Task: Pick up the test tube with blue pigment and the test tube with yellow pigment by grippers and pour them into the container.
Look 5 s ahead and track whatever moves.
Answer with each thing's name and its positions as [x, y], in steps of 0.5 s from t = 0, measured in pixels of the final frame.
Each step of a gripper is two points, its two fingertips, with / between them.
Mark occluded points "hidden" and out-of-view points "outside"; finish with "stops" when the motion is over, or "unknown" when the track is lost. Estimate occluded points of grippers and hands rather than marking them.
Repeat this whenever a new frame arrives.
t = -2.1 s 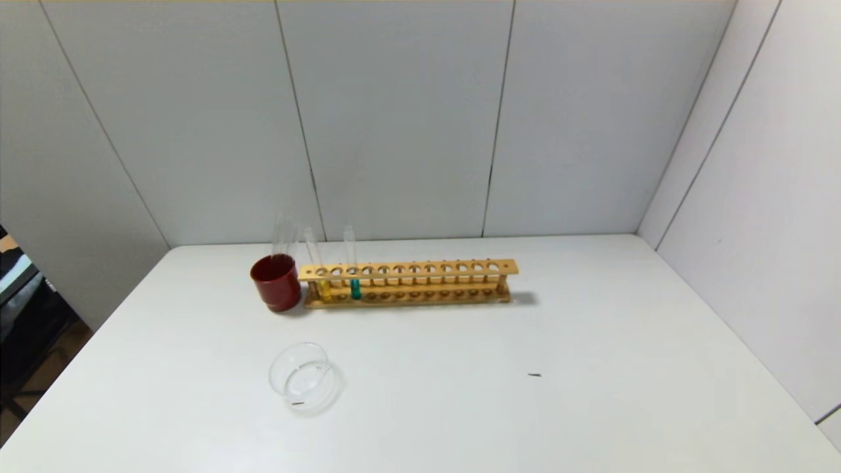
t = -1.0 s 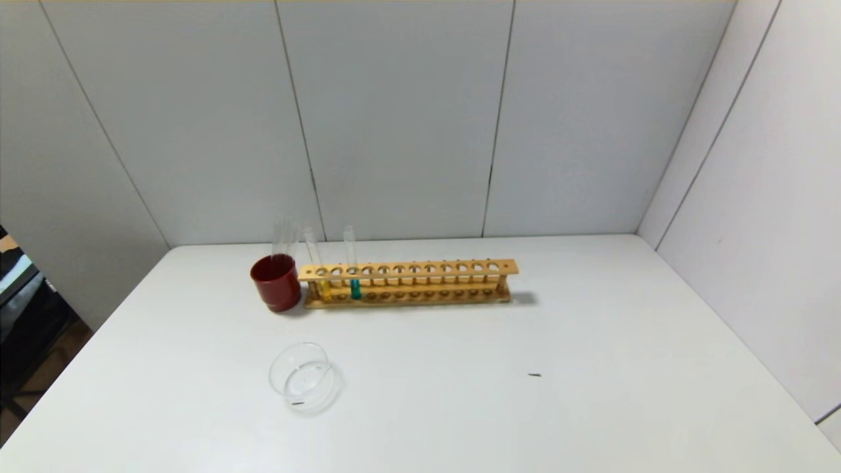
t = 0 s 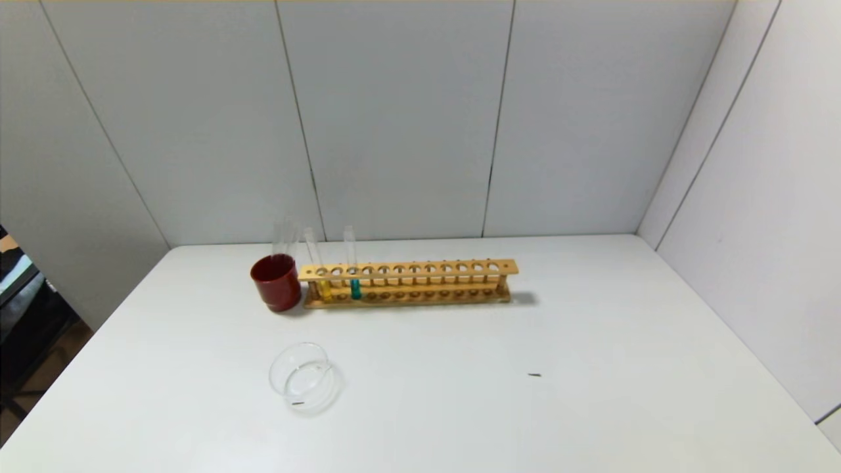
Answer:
test tube with yellow pigment: [318, 265] [318, 265] [318, 265] [318, 265] [318, 265] [318, 265] [318, 265] [318, 265] [319, 264] [317, 260] [312, 230]
robot's left gripper: outside [59, 289]/[131, 311] [210, 257]/[264, 268] [263, 260]/[309, 270] [283, 258]/[327, 267] [292, 256]/[334, 263] [296, 257]/[337, 264] [299, 257]/[339, 263] [318, 261]/[332, 264] [320, 260]/[327, 261] [312, 229]/[319, 230]

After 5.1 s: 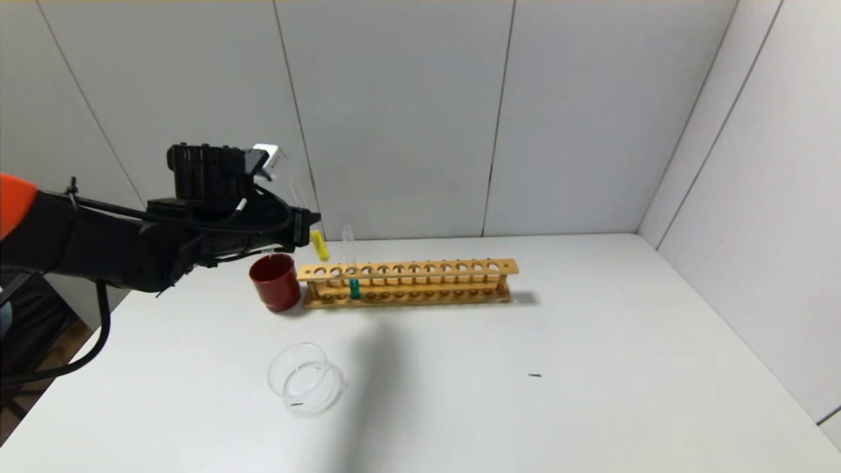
test tube with yellow pigment: [310, 218] [279, 166] [209, 248] [203, 310] [205, 312] [215, 305] [228, 300] [243, 307] [249, 309] [257, 311] [260, 310]
robot's left gripper: [308, 211]/[316, 213] [281, 164]/[289, 166] [213, 252]/[221, 258] [211, 316]/[215, 326] [219, 313]/[219, 324] [242, 300]/[241, 310] [243, 299]/[240, 309] [257, 307]/[253, 316] [257, 306]/[252, 315] [263, 308]/[258, 316] [265, 305]/[259, 312]

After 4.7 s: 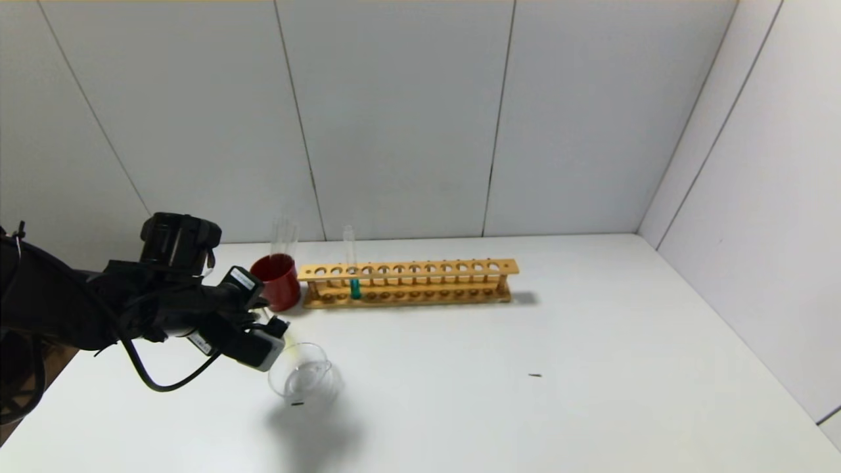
test tube with yellow pigment: [260, 311] [260, 309] [263, 310] [266, 308] [266, 308] [267, 309] [268, 309] [267, 307] [267, 305] [264, 294] [231, 256]
robot's left gripper: [266, 308]/[261, 316] [266, 305]/[260, 312] [268, 307]/[262, 314] [274, 301]/[268, 308] [274, 302]/[267, 309] [272, 304]/[265, 310] [275, 301]/[267, 308] [273, 302]/[265, 308] [274, 297]/[266, 303] [272, 292]/[265, 298] [226, 247]/[224, 257]

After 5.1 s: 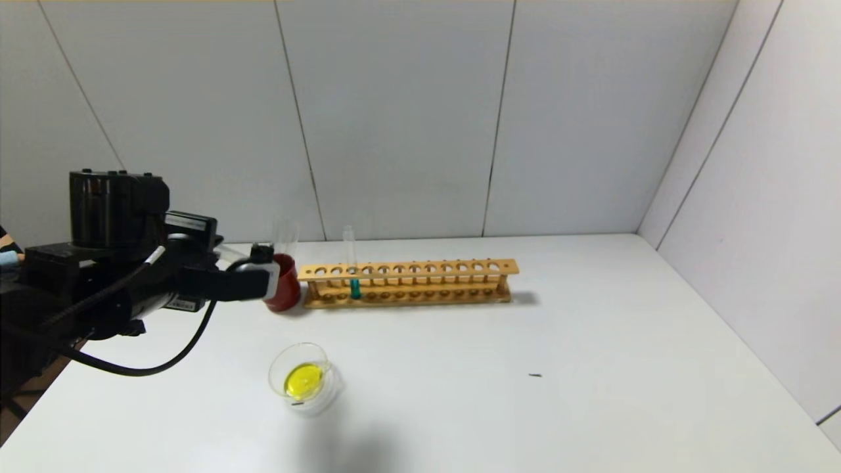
test tube with yellow pigment: [226, 250] [220, 213] [214, 200] [243, 217] [254, 242] [258, 249] [262, 256] [264, 260] [264, 260] hidden hidden
robot's left gripper: [218, 244]/[217, 254] [220, 221]/[229, 227] [219, 200]/[228, 201] [245, 218]/[253, 218] [256, 242]/[263, 243] [259, 251]/[267, 251] [252, 247]/[276, 248] [230, 222]/[280, 226] [263, 224]/[315, 234] [302, 246]/[352, 259] [328, 251]/[374, 263]

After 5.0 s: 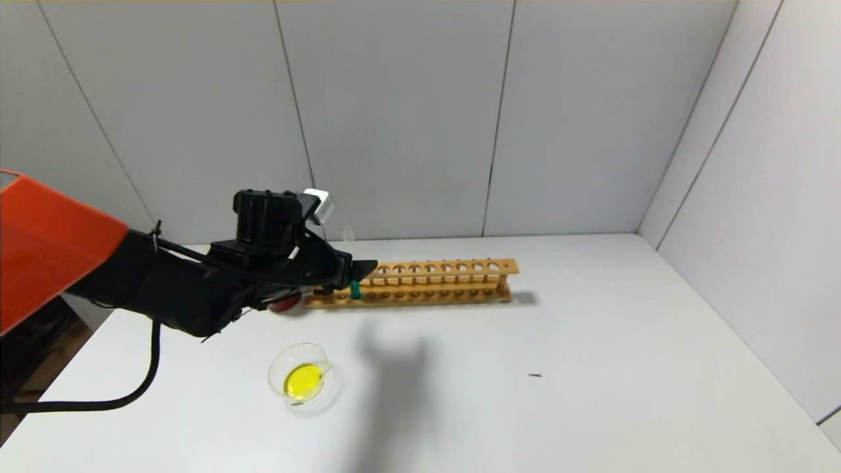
test tube with blue pigment: [352, 263] [352, 263] [352, 262] [352, 258] [346, 225] [336, 190] [267, 243] [238, 271] [237, 289] [238, 307] [242, 319]
robot's left gripper: [328, 251]/[374, 263] [339, 255]/[381, 266] [355, 261]/[372, 265] [359, 256]/[366, 258] [354, 219]/[361, 222] [344, 187]/[352, 192] [269, 243]/[273, 253] [249, 269]/[249, 280] [255, 283]/[254, 293] [249, 303]/[246, 312] [244, 306]/[239, 314]

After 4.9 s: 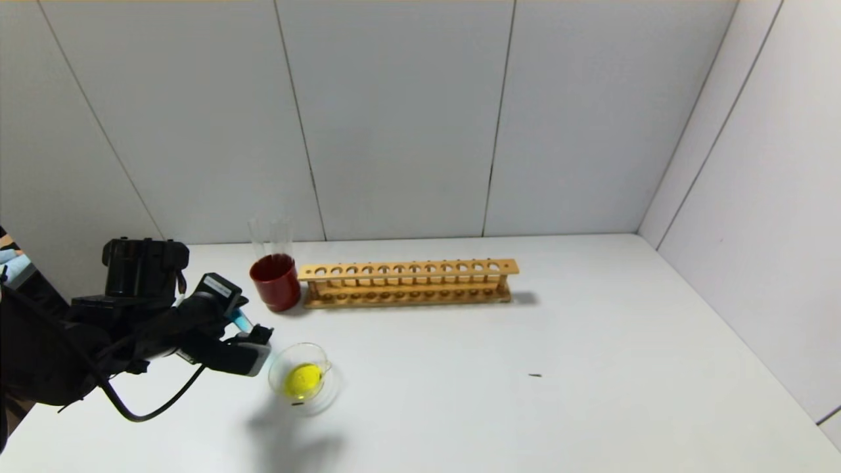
test tube with blue pigment: [239, 319] [248, 319] [256, 318] [257, 314] [260, 309] [264, 302] [260, 297] [259, 290] [257, 267] [265, 239] [270, 238]
robot's left gripper: [245, 306]/[241, 314] [249, 305]/[244, 313] [260, 305]/[255, 313] [265, 302]/[260, 310] [266, 296]/[260, 303] [270, 294]/[263, 301] [266, 285]/[259, 292] [268, 285]/[261, 291] [254, 258]/[251, 267] [262, 215]/[269, 222] [256, 211]/[265, 214]

